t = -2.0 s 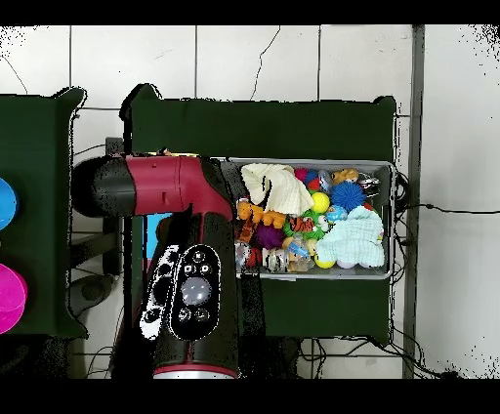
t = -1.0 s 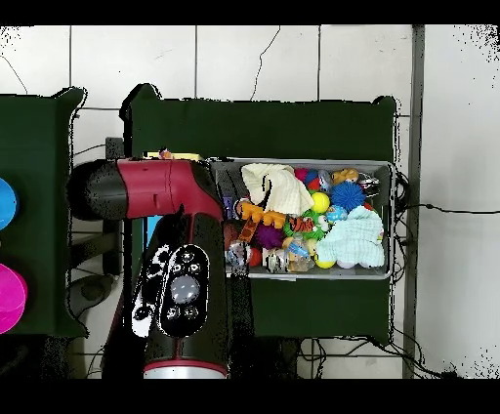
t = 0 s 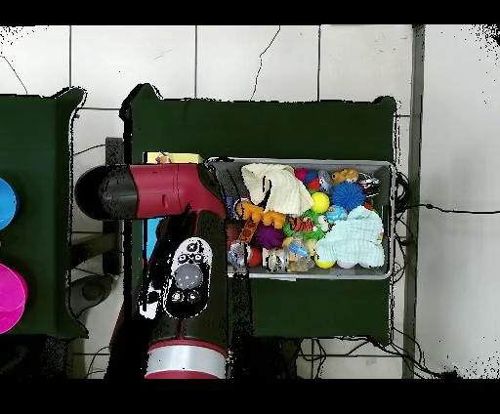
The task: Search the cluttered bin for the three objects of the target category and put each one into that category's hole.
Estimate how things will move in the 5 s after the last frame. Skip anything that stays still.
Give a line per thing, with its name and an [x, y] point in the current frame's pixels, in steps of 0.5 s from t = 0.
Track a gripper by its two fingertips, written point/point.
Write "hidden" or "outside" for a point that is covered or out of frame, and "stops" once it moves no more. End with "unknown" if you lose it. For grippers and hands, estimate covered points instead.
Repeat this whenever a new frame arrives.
gripper: [172, 175]/[172, 175] [180, 173]/[180, 173] [183, 172]/[183, 172] [182, 172]/[182, 172] [182, 170]/[182, 170] [182, 170]/[182, 170] [182, 171]/[182, 171] [181, 173]/[181, 173] [180, 186]/[180, 186] [182, 178]/[182, 178] [184, 167]/[184, 167]

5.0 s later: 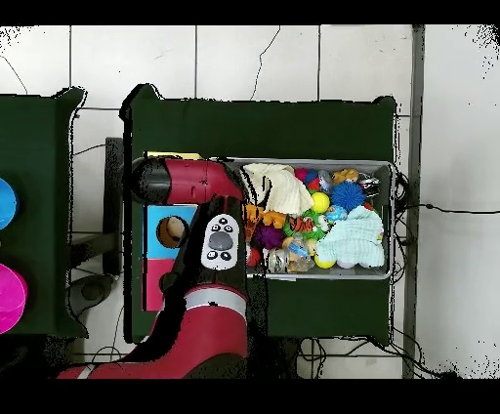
gripper: [184, 167]/[184, 167] [183, 168]/[183, 168] [176, 170]/[176, 170] [177, 164]/[177, 164] [179, 160]/[179, 160] [180, 171]/[180, 171] [186, 189]/[186, 189] [188, 198]/[188, 198] [186, 195]/[186, 195] [179, 175]/[179, 175] [179, 172]/[179, 172]

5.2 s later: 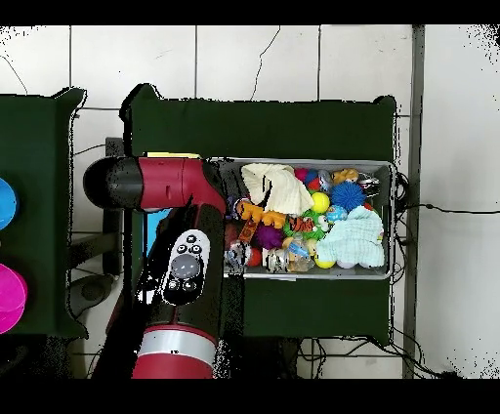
gripper: [178, 175]/[178, 175] [176, 187]/[176, 187] [185, 179]/[185, 179] [182, 182]/[182, 182] [172, 181]/[172, 181] [159, 150]/[159, 150] [169, 126]/[169, 126] [225, 104]/[225, 104] [280, 116]/[280, 116] [293, 133]/[293, 133] [282, 157]/[303, 158]

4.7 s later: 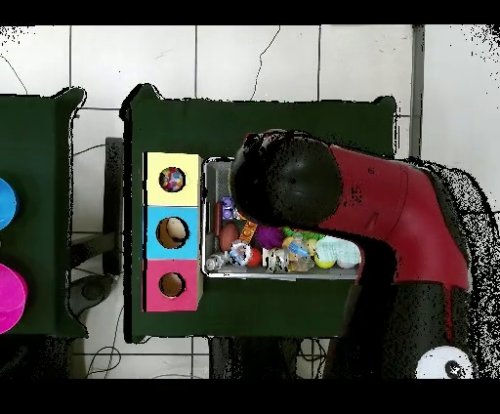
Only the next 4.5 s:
gripper: [291, 143]/[294, 144] [283, 165]/[305, 166] [284, 174]/[305, 175] [283, 172]/[303, 172] [286, 168]/[306, 167] [302, 180]/[321, 178] [309, 193]/[326, 190] [310, 201]/[326, 197] [308, 211]/[324, 206] [314, 212]/[329, 208]

